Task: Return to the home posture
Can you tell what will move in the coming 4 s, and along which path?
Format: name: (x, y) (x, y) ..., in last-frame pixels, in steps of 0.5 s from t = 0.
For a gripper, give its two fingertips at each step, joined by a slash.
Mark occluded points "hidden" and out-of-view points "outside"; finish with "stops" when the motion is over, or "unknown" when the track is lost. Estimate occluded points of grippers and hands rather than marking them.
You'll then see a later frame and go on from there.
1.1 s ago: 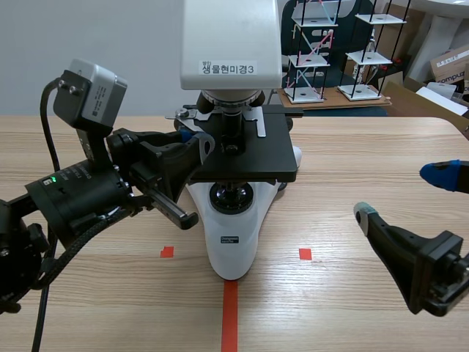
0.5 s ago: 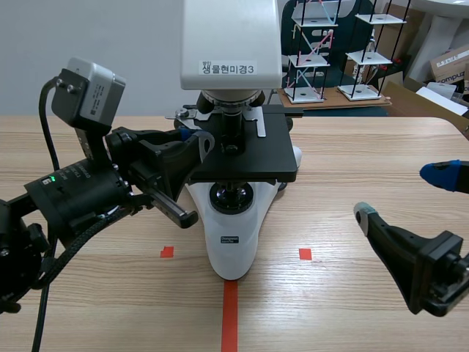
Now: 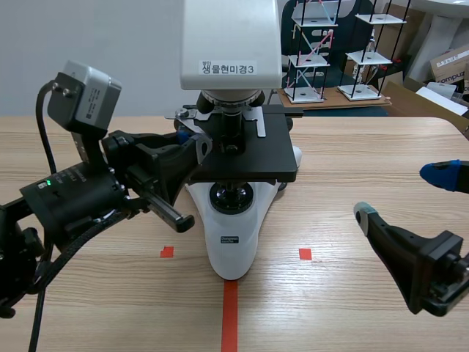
robot's left gripper: (200, 141)/(200, 141) (125, 167)/(125, 167) (5, 218)/(37, 250) outside outside stops

